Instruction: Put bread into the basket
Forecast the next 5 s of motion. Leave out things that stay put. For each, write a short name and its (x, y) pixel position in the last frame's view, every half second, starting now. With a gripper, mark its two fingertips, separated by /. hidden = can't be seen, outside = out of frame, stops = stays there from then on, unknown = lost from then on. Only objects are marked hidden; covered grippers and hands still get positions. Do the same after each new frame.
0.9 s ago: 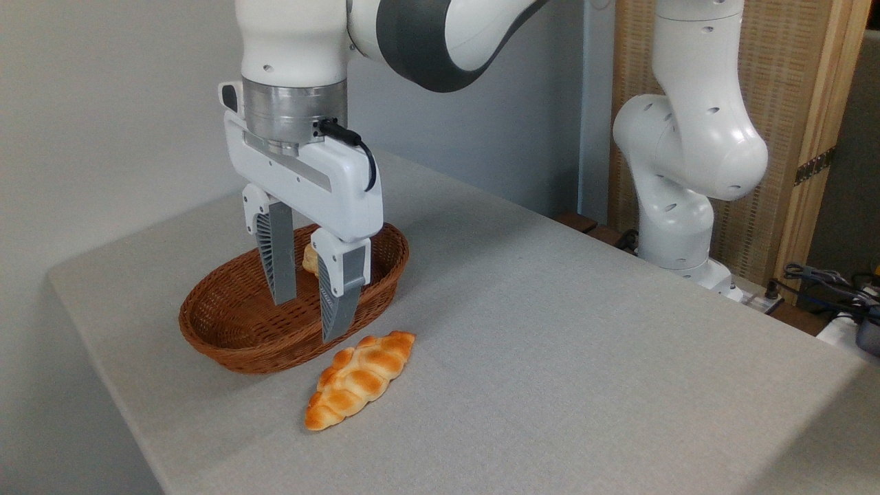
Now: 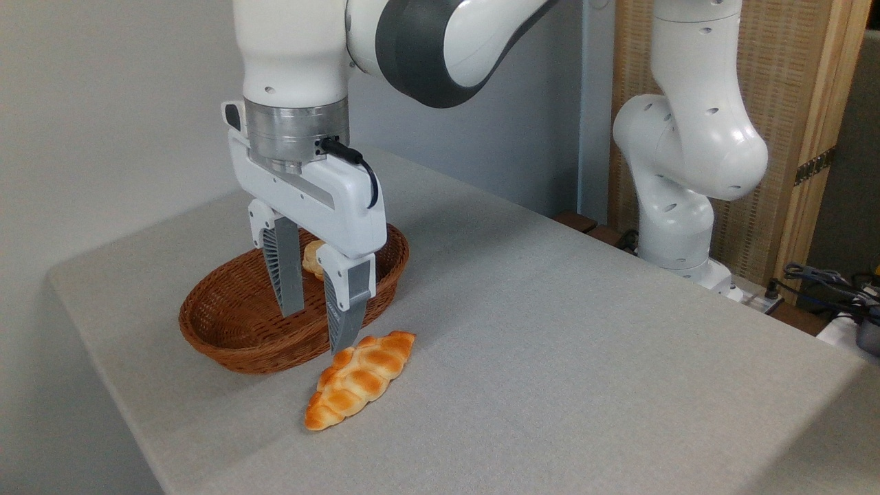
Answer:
braided golden bread: (359, 380) (359, 380) (359, 380) (355, 379) (353, 377) (355, 379) (341, 359) (317, 322) (292, 286) (289, 282) (300, 300)
robot gripper: (293, 313)/(340, 353) (325, 333)/(373, 368) (334, 345)/(384, 382) (331, 362)/(378, 399) (329, 368)/(373, 404) (332, 372)/(362, 396) (320, 352)/(342, 369) (297, 315)/(318, 332) (275, 277)/(294, 294) (269, 269)/(293, 290) (274, 279)/(308, 309)

